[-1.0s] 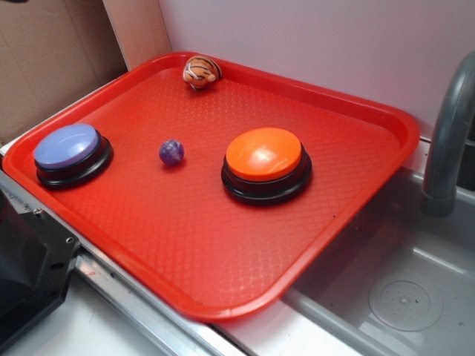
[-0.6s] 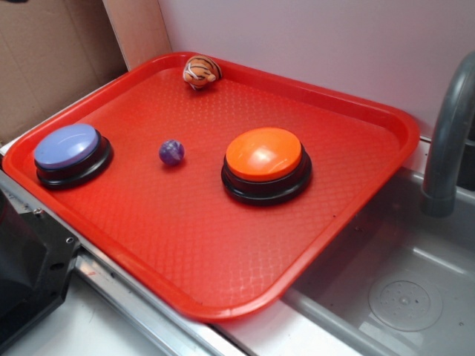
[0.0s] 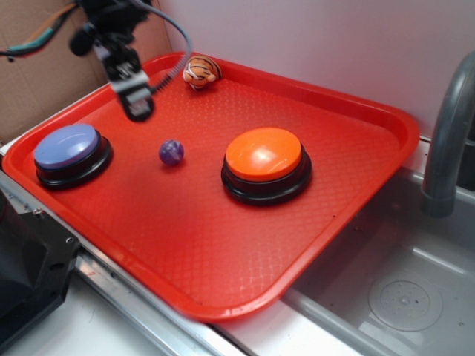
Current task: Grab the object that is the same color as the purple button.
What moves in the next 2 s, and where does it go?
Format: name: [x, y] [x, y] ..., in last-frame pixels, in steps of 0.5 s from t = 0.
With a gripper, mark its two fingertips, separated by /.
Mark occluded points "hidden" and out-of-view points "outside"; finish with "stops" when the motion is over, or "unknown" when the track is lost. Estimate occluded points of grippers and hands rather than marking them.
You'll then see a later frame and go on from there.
robot's right gripper: [139, 89]/[151, 115] [188, 133]/[202, 168] [184, 141]/[196, 174] [175, 151]/[188, 182] [167, 148]/[177, 168]

